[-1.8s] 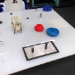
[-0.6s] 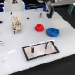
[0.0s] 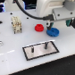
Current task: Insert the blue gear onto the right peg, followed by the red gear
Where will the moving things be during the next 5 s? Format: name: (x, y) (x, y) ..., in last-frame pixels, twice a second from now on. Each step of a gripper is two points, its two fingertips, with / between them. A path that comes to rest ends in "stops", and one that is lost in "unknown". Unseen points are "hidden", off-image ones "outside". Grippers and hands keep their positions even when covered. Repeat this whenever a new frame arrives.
blue gear: (53, 32) (53, 32) (54, 32) (56, 32) (58, 31) (60, 29) (59, 31) (55, 37) (51, 42) (48, 43) (47, 46)
gripper: (46, 30)/(66, 28) (44, 38)/(62, 36) (43, 39)/(61, 37) (46, 39)/(59, 37) (49, 36)/(61, 35) (51, 33)/(65, 31) (49, 34)/(65, 32) (42, 41)/(60, 39) (36, 49)/(54, 46) (33, 50)/(51, 48) (33, 52)/(50, 50)

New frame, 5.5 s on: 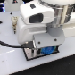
red gear: hidden hidden (39, 28) (39, 28) (39, 28) (39, 28) (39, 28) (41, 27) (43, 25) (46, 23) (49, 26)
gripper: (32, 58)/(49, 55) (33, 54)/(56, 50) (35, 39)/(60, 36) (36, 28)/(57, 26) (31, 29)/(51, 27) (28, 31)/(47, 30) (26, 32)/(44, 31) (30, 32)/(40, 31) (33, 27)/(42, 26) (35, 25)/(45, 24) (39, 28)/(49, 27)

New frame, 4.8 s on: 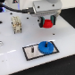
red gear: (48, 24) (52, 29) (54, 36) (53, 39) (52, 41) (51, 41) (51, 40) (51, 40) (51, 41) (50, 41) (49, 41)
gripper: (37, 26)/(47, 25) (41, 32)/(52, 31) (43, 40)/(55, 39) (40, 46)/(52, 45) (39, 47)/(51, 45) (39, 45)/(52, 43) (38, 46)/(51, 45) (39, 45)/(51, 44) (38, 46)/(50, 45) (38, 46)/(50, 45) (35, 46)/(48, 45)

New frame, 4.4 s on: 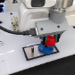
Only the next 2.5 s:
red gear: (51, 41) (50, 41) (49, 42) (48, 42) (47, 43) (47, 43)
gripper: (38, 46)/(51, 45) (36, 46)/(48, 44) (35, 47)/(47, 46) (35, 47)/(47, 46) (35, 46)/(48, 45) (34, 47)/(47, 46)

